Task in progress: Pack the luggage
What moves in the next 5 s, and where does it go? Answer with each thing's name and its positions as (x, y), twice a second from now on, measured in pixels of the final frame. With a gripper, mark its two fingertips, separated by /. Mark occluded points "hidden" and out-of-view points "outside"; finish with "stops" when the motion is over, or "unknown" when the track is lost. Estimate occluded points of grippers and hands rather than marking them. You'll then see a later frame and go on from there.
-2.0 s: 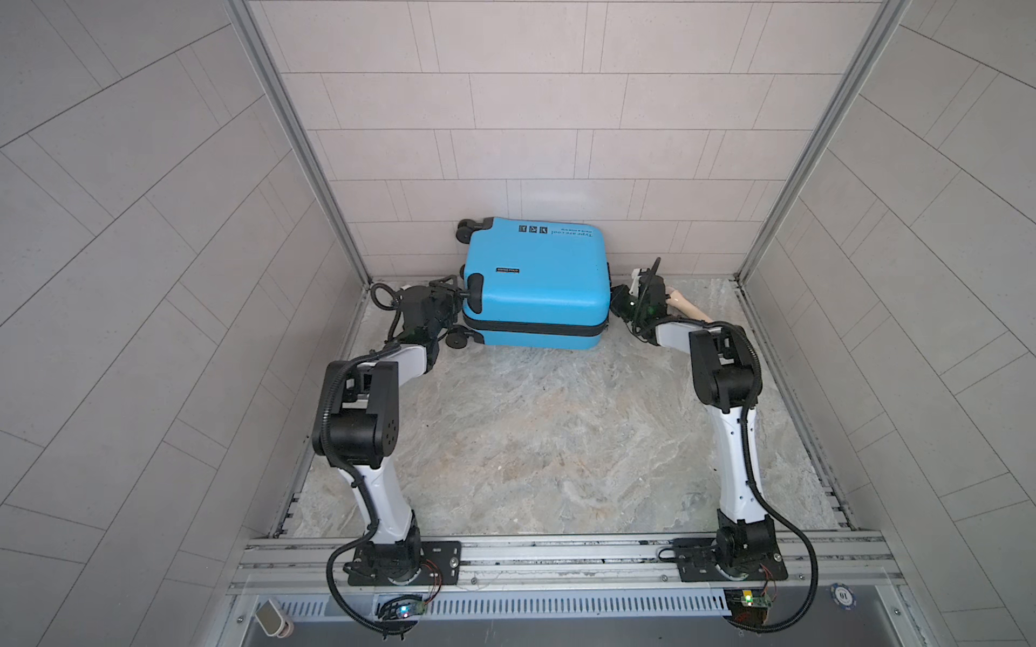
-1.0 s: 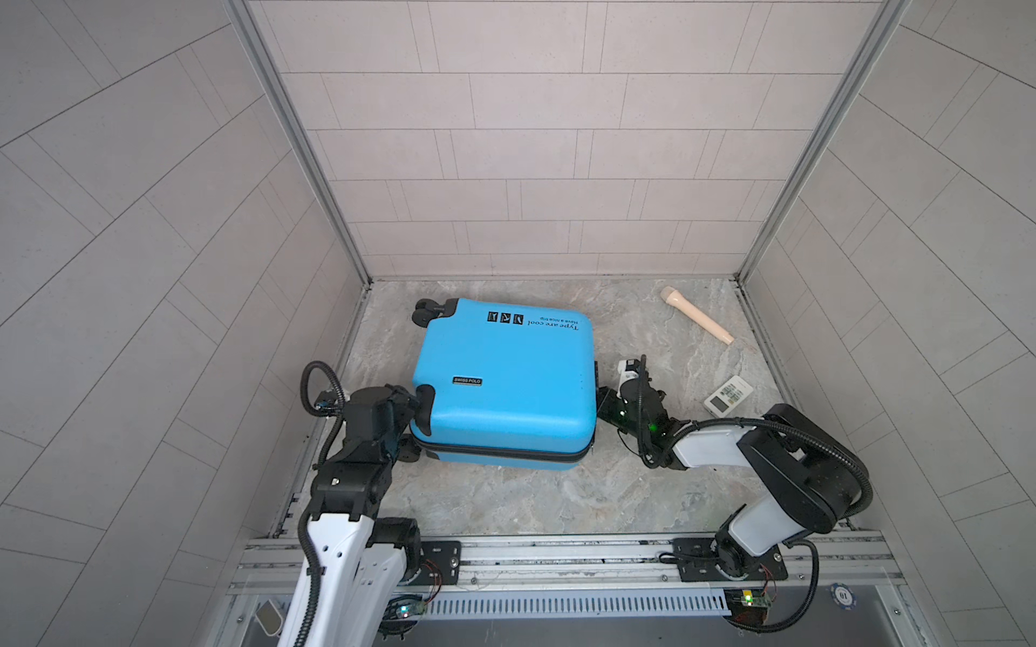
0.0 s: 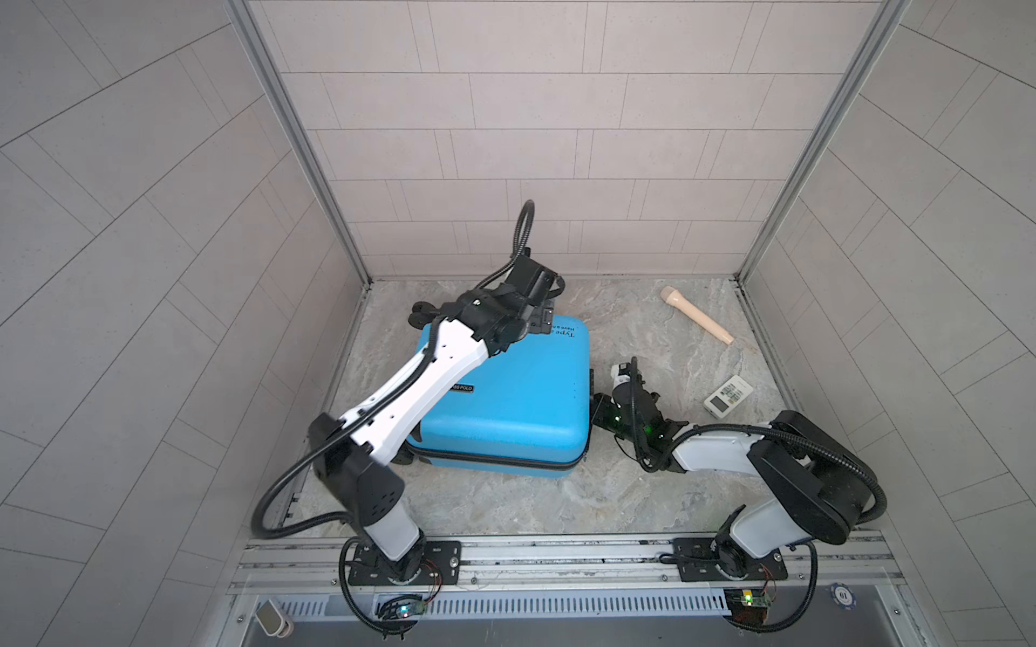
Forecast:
left gripper: (550, 325)/(533, 327) (570, 319)/(553, 319) (564, 320)/(548, 320) (560, 323)/(543, 323) (569, 330)/(550, 330) (555, 352)/(535, 350) (547, 367)/(526, 364) (547, 367)/(526, 364) (547, 367)/(526, 364) (549, 364)/(528, 361) (565, 340)/(544, 337)
right gripper: (592, 401)/(592, 414) (590, 400)/(590, 413) (584, 399)/(586, 411) (593, 410)/(594, 423) (618, 438)/(607, 456) (609, 451)/(595, 471) (587, 456)/(577, 472) (581, 456)/(573, 467) (578, 455)/(573, 464) (578, 454)/(574, 463) (581, 446)/(577, 456)

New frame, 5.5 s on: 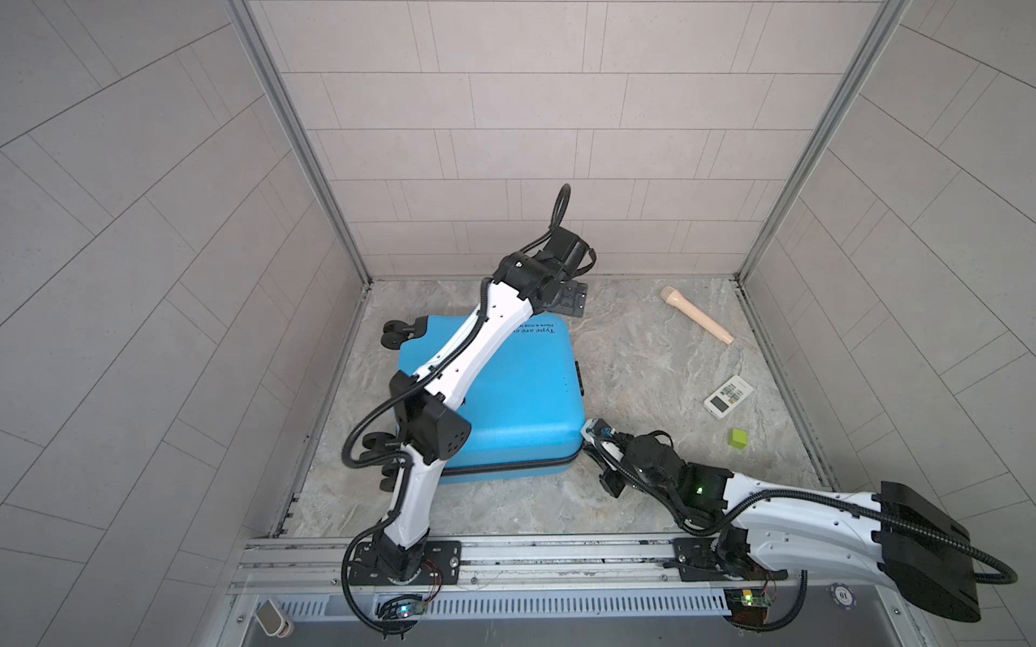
blue hard-shell suitcase: (484, 396) (486, 395) (488, 394) (488, 394) (477, 399) (466, 403) (466, 404) (463, 400) (460, 396) stops
left gripper: (581, 315)/(562, 312) (579, 323)/(560, 320) (576, 330)/(559, 327) (575, 336)/(559, 332) (569, 333)/(554, 330) (558, 325)/(543, 323) (559, 325)/(545, 323) (570, 335)/(553, 333) (565, 334)/(548, 333) (547, 323)/(530, 321) (528, 311)/(512, 310)
right gripper: (584, 438)/(581, 448) (589, 427)/(585, 436) (593, 415)/(589, 423) (594, 409)/(590, 417) (584, 421)/(579, 430) (574, 426)/(569, 435) (576, 412)/(571, 420) (569, 388)/(566, 395) (567, 374)/(564, 380) (571, 372)/(569, 378) (576, 369)/(574, 376)

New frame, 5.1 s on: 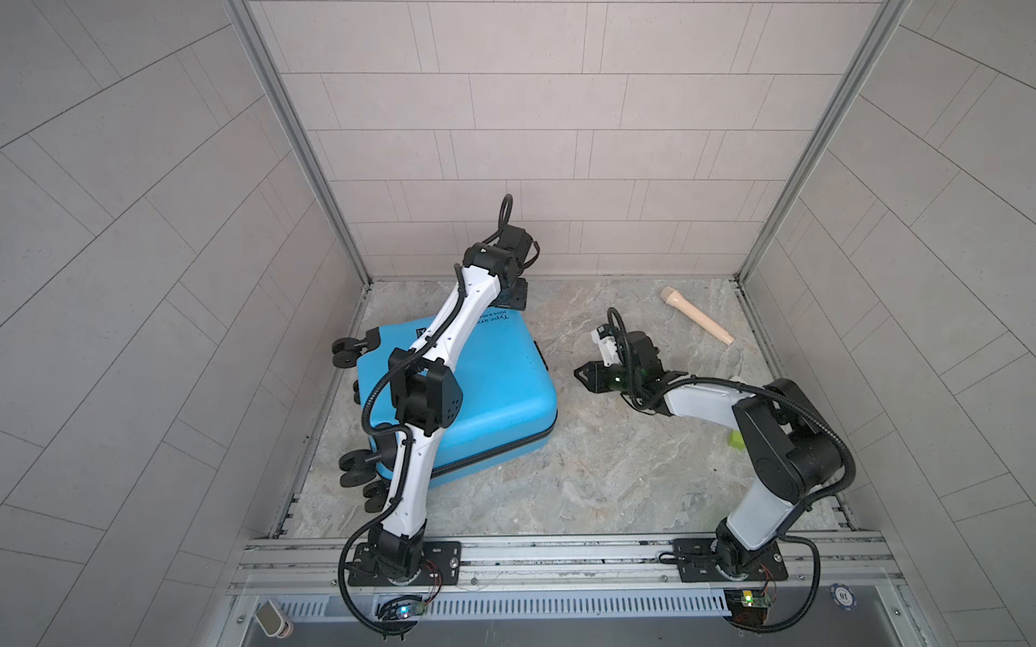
blue hard-shell suitcase: (453, 393) (453, 393) (453, 393) (453, 393) (453, 393) (494, 362) (524, 359) (539, 343) (546, 330) stops
left gripper: (524, 309)/(508, 307) (584, 357)/(567, 353) (581, 417)/(567, 407) (559, 477)/(549, 461) (503, 500)/(494, 484) (519, 463)/(511, 445) (514, 413)/(507, 395) (510, 361)/(500, 346) (517, 365)/(509, 352) (563, 437)/(555, 438) (560, 431)/(553, 432)
right gripper: (576, 369)/(575, 375) (608, 357)/(609, 365) (581, 350)/(583, 359) (541, 348)/(542, 356) (541, 349)/(542, 357) (581, 383)/(581, 393) (580, 423)/(581, 434) (585, 432)/(593, 449) (572, 421)/(581, 436) (568, 406)/(573, 417) (562, 394)/(565, 405)

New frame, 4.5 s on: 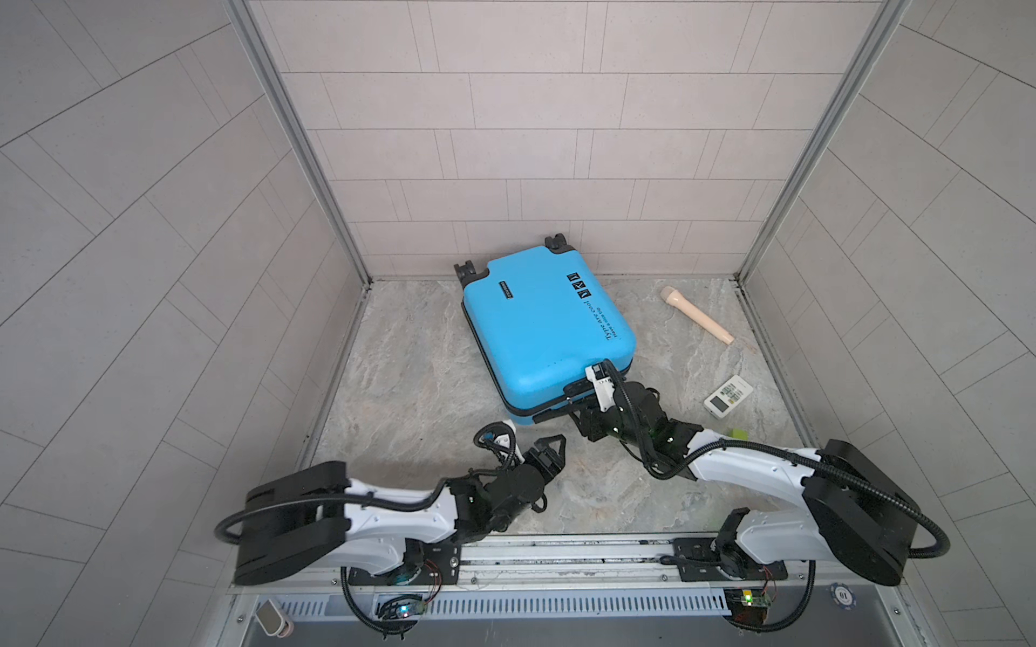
blue hard-shell suitcase: (546, 330) (544, 327) (540, 321) (536, 315) stops
left gripper: (563, 437)/(555, 438) (560, 431)/(553, 432) (556, 415)/(547, 416) (552, 400)/(542, 400) (541, 402)/(534, 404) (539, 398)/(532, 401) (535, 386)/(524, 388) (540, 385)/(527, 387) (536, 386)/(524, 387) (527, 388)/(521, 389) (527, 387)/(521, 389)
right gripper: (568, 406)/(573, 417) (562, 394)/(565, 405) (558, 391)/(562, 400) (555, 387)/(559, 395) (551, 378)/(555, 386) stops

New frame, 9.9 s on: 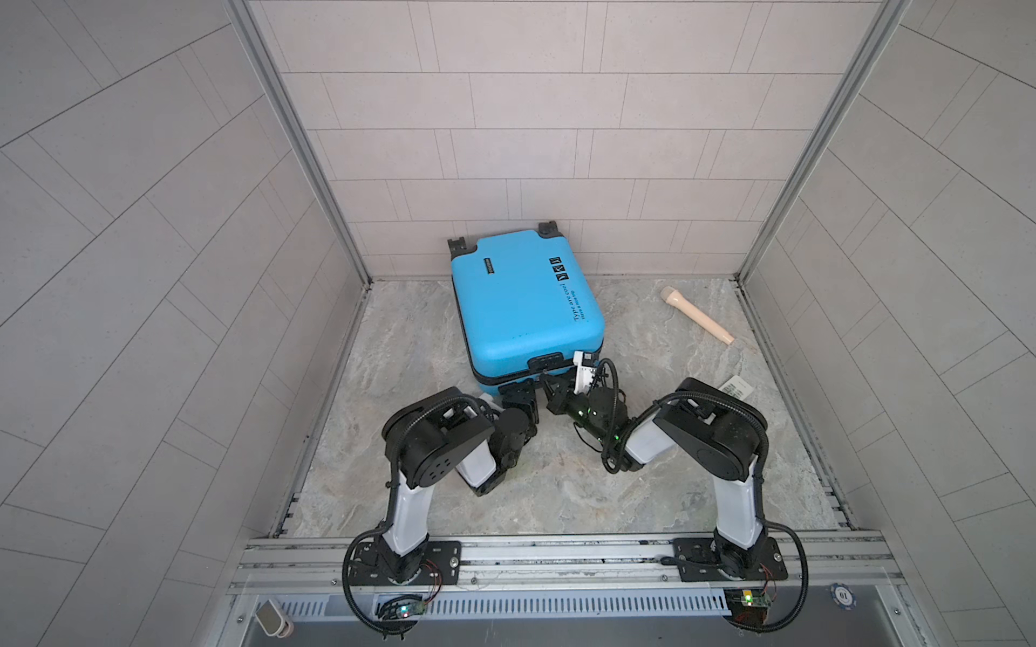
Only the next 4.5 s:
blue hard-shell suitcase: (524, 311) (524, 311) (516, 319) (487, 317) (486, 320) (493, 315) stops
left gripper: (531, 378)/(521, 382) (533, 380)/(523, 383) (523, 390)/(513, 393) (510, 391)/(500, 395) (505, 395)/(495, 398) (504, 363)/(505, 383) (445, 372)/(480, 383) (367, 409)/(436, 393) (385, 392)/(444, 379) (387, 382)/(447, 369)
right gripper: (541, 374)/(544, 382) (562, 369)/(564, 379) (594, 361)/(597, 369) (581, 333)/(584, 341) (586, 315)/(589, 323) (640, 319)/(639, 336) (682, 337)/(712, 358) (683, 374)/(759, 388) (667, 380)/(738, 390) (665, 375)/(738, 385)

